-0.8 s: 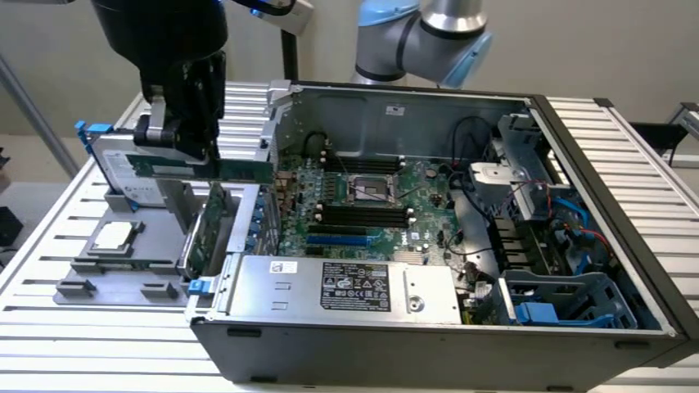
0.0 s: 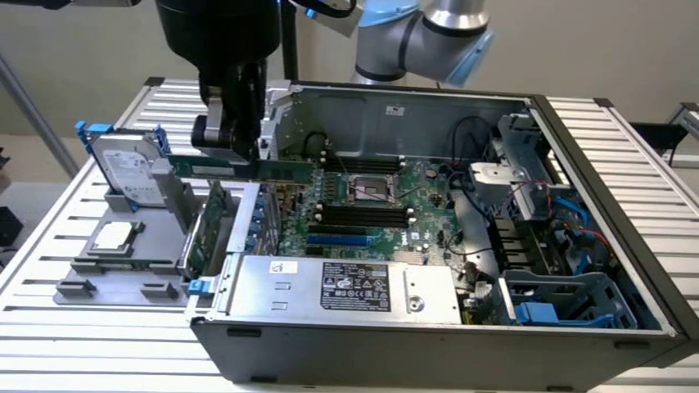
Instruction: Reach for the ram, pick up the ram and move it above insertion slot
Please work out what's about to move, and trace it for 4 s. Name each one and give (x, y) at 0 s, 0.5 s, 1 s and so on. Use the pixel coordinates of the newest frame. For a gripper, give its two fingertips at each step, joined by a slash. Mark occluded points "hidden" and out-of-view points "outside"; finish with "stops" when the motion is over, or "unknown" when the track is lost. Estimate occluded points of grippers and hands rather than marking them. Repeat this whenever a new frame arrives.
green RAM stick: (240, 168) (264, 167) (283, 161) (298, 153) (310, 145) (324, 140) (338, 138) (352, 135) (366, 133)
gripper: (268, 168)/(267, 171) (291, 167)/(291, 170) (308, 162)/(308, 164) (320, 153)/(320, 156) (331, 145)/(331, 148) (344, 140)/(344, 142) (357, 136)/(357, 138) (370, 134)/(370, 136) (383, 134)/(383, 136)

